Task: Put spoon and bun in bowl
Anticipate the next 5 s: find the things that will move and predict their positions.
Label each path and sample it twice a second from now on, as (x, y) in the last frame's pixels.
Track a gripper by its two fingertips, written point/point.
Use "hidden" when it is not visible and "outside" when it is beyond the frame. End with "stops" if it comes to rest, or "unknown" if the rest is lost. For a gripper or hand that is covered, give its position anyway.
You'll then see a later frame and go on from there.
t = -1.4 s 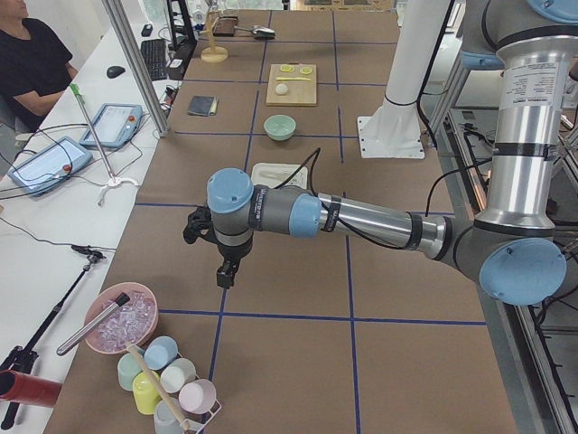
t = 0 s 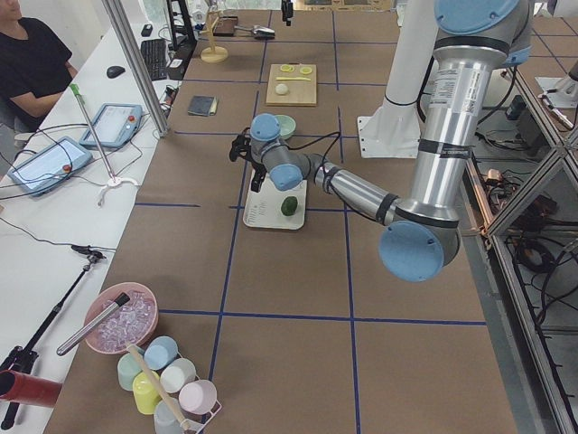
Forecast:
white spoon: hidden hidden (278, 174) (278, 174) (278, 174) (278, 174) (276, 161) (271, 136) (267, 112) (267, 116) (269, 122)
left gripper: (253, 190)/(257, 192) (259, 183)/(264, 184) (264, 178)/(269, 179) (265, 179)/(270, 181) (266, 179)/(271, 181) (268, 177)/(271, 178) (267, 163)/(270, 164) (265, 140)/(267, 141) (262, 117)/(265, 117) (264, 121)/(268, 122) (266, 128)/(271, 129)
right gripper: (287, 25)/(290, 25) (288, 27)/(291, 27) (288, 28)/(292, 28) (289, 29)/(292, 29) (289, 30)/(292, 30) (289, 30)/(292, 30) (289, 30)/(293, 30) (290, 30)/(293, 30) (290, 30)/(293, 30) (290, 34)/(293, 34) (290, 38)/(293, 38)

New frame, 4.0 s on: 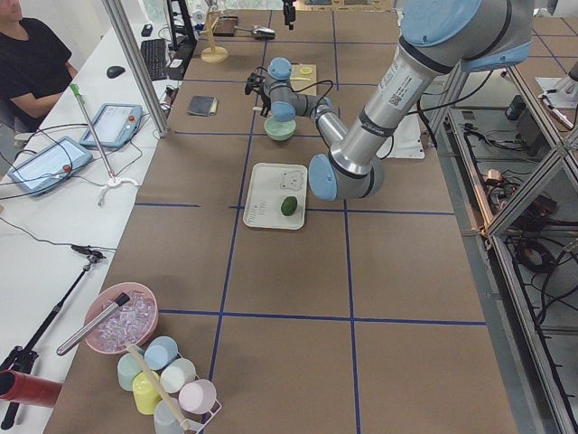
white spoon: (266, 110) (268, 117) (269, 123) hidden hidden hidden hidden hidden hidden hidden hidden
left gripper: (262, 115)/(265, 116) (264, 122)/(268, 123) (267, 129)/(271, 130) (261, 137)/(265, 138) (251, 145)/(256, 147) (246, 150)/(250, 152) (246, 149)/(250, 151) (246, 148)/(250, 150) (245, 150)/(249, 152) (244, 152)/(249, 153) (240, 161)/(244, 163)
right gripper: (290, 30)/(293, 30) (290, 34)/(293, 34) (290, 38)/(293, 38) (288, 53)/(291, 53) (285, 73)/(288, 73) (283, 85)/(286, 85) (282, 84)/(286, 84) (282, 84)/(286, 84) (285, 95)/(289, 95) (288, 105)/(293, 105) (283, 98)/(287, 98)

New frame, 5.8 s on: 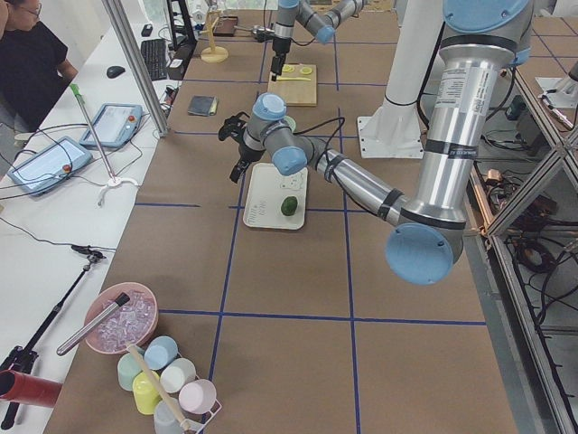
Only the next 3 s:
left gripper: (231, 179)/(236, 182) (215, 239)/(221, 242) (208, 285)/(216, 289) (228, 295)/(235, 297) (240, 303)/(248, 304) (233, 305)/(241, 307) (228, 307)/(236, 308)
right gripper: (272, 80)/(275, 80) (278, 45)/(281, 45) (282, 19)/(285, 19) outside outside outside outside

